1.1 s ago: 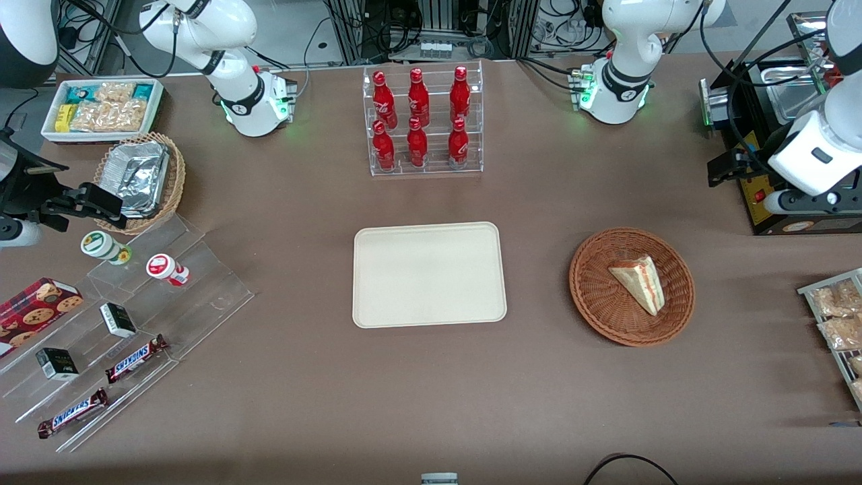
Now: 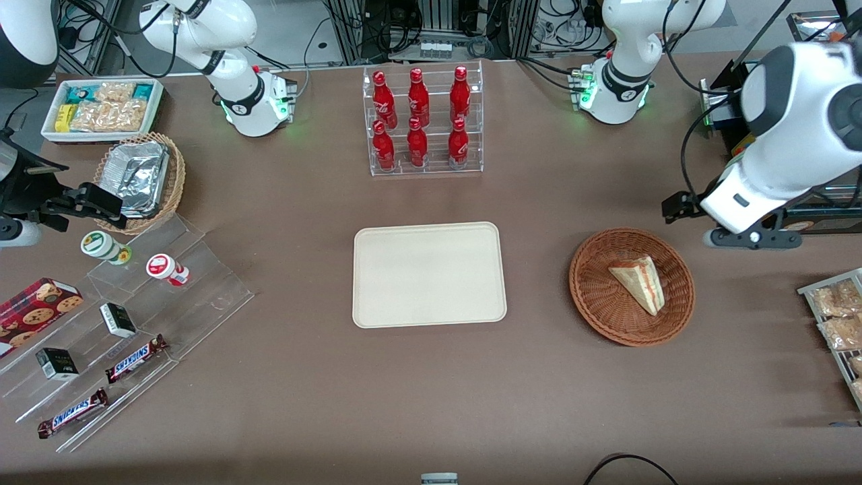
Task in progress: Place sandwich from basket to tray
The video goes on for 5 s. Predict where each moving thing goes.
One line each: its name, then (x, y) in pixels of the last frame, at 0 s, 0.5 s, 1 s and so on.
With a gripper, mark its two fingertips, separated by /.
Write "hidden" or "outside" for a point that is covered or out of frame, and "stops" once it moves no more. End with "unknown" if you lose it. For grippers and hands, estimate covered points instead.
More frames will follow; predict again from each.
triangular sandwich: (640, 283) (640, 283) (640, 283) (640, 283) (640, 283) (626, 284) (603, 287) (529, 286) (466, 283) (440, 279) (433, 277)
gripper: (669, 220)/(717, 221) (650, 247)/(693, 246) (641, 273)/(673, 256) (635, 282)/(661, 259) (630, 282)/(651, 262) (638, 273)/(647, 265) (611, 273)/(616, 270) (527, 272)/(533, 270) (458, 264)/(464, 263) (435, 267)/(441, 266) (428, 265)/(435, 263)

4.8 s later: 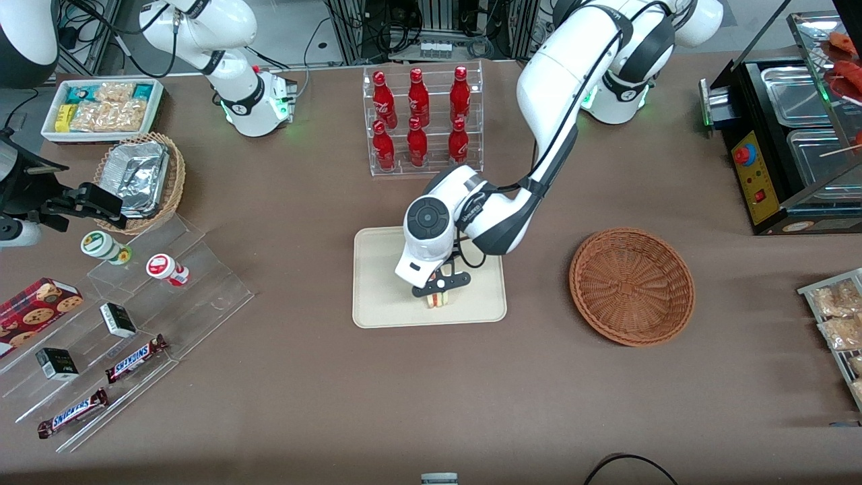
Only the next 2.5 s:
gripper: (430, 266)/(436, 264) (415, 268)/(438, 261) (421, 274)/(460, 265) (507, 287)/(550, 279) (585, 270)/(630, 267) (646, 221)/(695, 222)

